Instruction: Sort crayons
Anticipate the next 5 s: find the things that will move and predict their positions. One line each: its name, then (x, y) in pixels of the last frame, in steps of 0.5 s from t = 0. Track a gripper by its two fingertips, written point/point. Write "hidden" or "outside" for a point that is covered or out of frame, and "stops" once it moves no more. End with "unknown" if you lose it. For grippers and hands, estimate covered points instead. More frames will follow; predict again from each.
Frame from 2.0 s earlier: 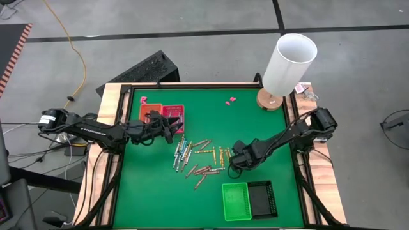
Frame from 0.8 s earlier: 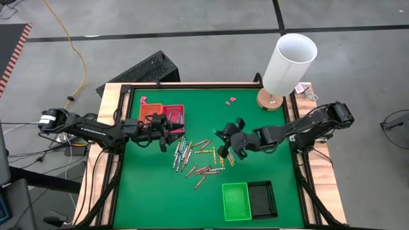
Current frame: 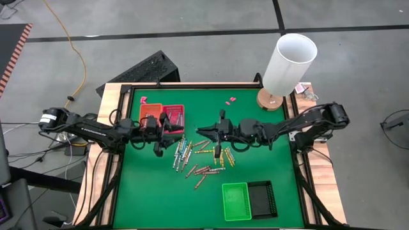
blue crayon: (197, 130) (190, 131) (180, 132) (180, 130) (181, 127) (179, 122) (171, 114) (174, 119) hidden hidden hidden
robot's left gripper: (183, 128)/(182, 137) (184, 129)/(182, 138) (184, 130)/(183, 138) (184, 130)/(183, 135) (184, 132)/(184, 133) (182, 121)/(182, 121) (173, 115)/(173, 115) (170, 116)/(173, 118) (178, 118)/(181, 121) (180, 120)/(183, 123) (180, 123)/(183, 126)
robot's right gripper: (199, 127)/(199, 127) (190, 128)/(190, 128) (181, 131)/(181, 131) (181, 131)/(181, 131) (181, 131)/(181, 130) (182, 128)/(183, 124) (185, 130)/(186, 126) (190, 134)/(191, 131) (206, 140)/(208, 137) (227, 149)/(230, 146) (230, 150)/(232, 147)

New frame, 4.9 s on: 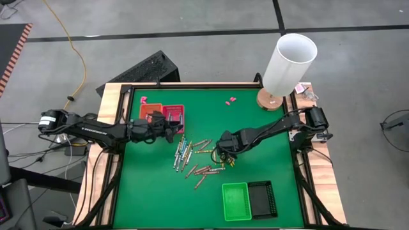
blue crayon: (231, 154) hidden hidden hidden hidden (193, 134) (191, 133) (189, 133) (185, 134) stops
robot's left gripper: (180, 123)/(183, 126) (180, 123)/(183, 127) (180, 123)/(183, 126) (180, 123)/(183, 126) (181, 124)/(184, 128) (185, 135)/(184, 142) (184, 135)/(183, 142) (183, 135)/(182, 142) (185, 136)/(183, 143) (188, 136)/(187, 143) (194, 137)/(194, 144)
robot's right gripper: (230, 149)/(232, 147) (229, 153)/(231, 151) (229, 154)/(230, 153) (230, 150)/(230, 149) (219, 138)/(219, 138) (198, 130)/(198, 130) (193, 130)/(193, 130) (191, 130)/(191, 130) (186, 133)/(186, 133) stops

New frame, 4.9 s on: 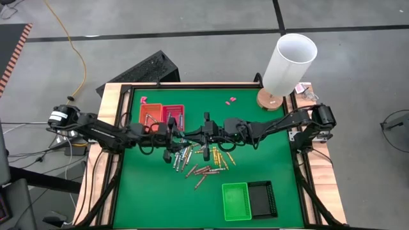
blue crayon: (183, 136) (184, 134) (185, 131) (183, 127) (178, 120) stops
robot's left gripper: (192, 136)/(192, 143) (194, 139)/(194, 139) (194, 136)/(194, 136) (192, 129)/(192, 129) (179, 117)/(179, 117) (176, 116)/(178, 117) (185, 120)/(189, 124) (190, 127)/(192, 132) (188, 128)/(189, 134) stops
robot's right gripper: (186, 134)/(186, 134) (186, 135)/(186, 135) (186, 132)/(186, 130) (188, 127)/(188, 124) (193, 127)/(194, 124) (200, 132)/(201, 129) (201, 143)/(201, 140) (198, 146)/(198, 144) stops

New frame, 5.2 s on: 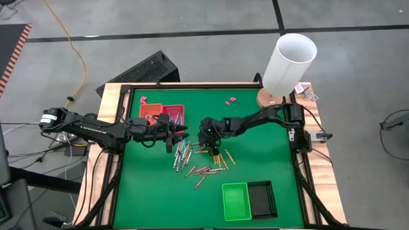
brown crayon: (199, 143) (201, 137) (211, 140) (231, 153) hidden hidden hidden hidden hidden hidden (260, 199)
robot's left gripper: (188, 128)/(189, 134) (188, 128)/(189, 134) (188, 130)/(189, 136) (188, 129)/(189, 136) (186, 124)/(189, 130) (185, 121)/(188, 127) (185, 120)/(188, 126) (185, 120)/(188, 126) (185, 120)/(188, 126) (185, 120)/(188, 126) (186, 123)/(188, 129)
robot's right gripper: (199, 143)/(198, 141) (199, 137)/(199, 137) (211, 137)/(211, 137) (245, 167)/(245, 167) (271, 192)/(271, 192) (270, 199)/(270, 199) (269, 204)/(269, 204) (263, 203)/(263, 203) (263, 203)/(261, 202) (262, 202)/(258, 199) (252, 188)/(249, 184)

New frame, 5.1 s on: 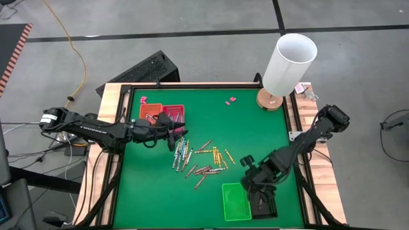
brown crayon: (205, 145) (205, 145) (205, 145) (205, 145) (205, 145) (205, 145) (205, 143) (204, 139) (201, 121) (197, 118) (194, 126)
robot's left gripper: (185, 124)/(188, 131) (186, 131)/(188, 137) (187, 138)/(188, 146) (187, 139)/(187, 146) (186, 138)/(187, 145) (186, 138)/(187, 145) (186, 138)/(187, 145) (186, 136)/(187, 143) (187, 129)/(189, 136) (186, 124)/(188, 133) (195, 126)/(196, 136)
robot's right gripper: (251, 185)/(248, 181) (237, 172)/(236, 167) (212, 152)/(211, 148) (205, 144)/(204, 140) (205, 145)/(203, 141) (206, 144)/(204, 140) (206, 145)/(205, 141) (205, 141)/(205, 140) (203, 119)/(203, 119) (204, 115)/(204, 115) (200, 128)/(200, 128)

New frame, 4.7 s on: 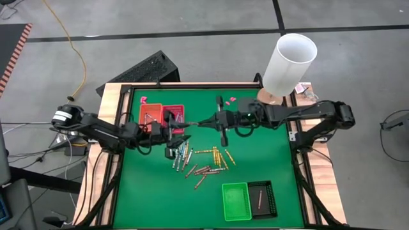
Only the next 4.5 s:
brown crayon: (195, 124) (194, 127) (193, 129) (199, 132) (228, 155) (244, 171) (252, 182) (260, 193) hidden hidden
robot's left gripper: (190, 125)/(191, 135) (195, 125)/(196, 135) (195, 126)/(195, 127) (197, 126)/(197, 127) (229, 158)/(229, 159) (255, 178)/(255, 179) (266, 196)/(266, 196) (264, 196)/(264, 196) (265, 193)/(265, 194) (266, 198)/(265, 199)
robot's right gripper: (202, 124)/(202, 124) (200, 129)/(200, 129) (199, 128)/(199, 128) (222, 117)/(222, 113) (255, 94)/(256, 90) (256, 98)/(257, 94) (256, 99)/(256, 95) (252, 100)/(253, 97) stops

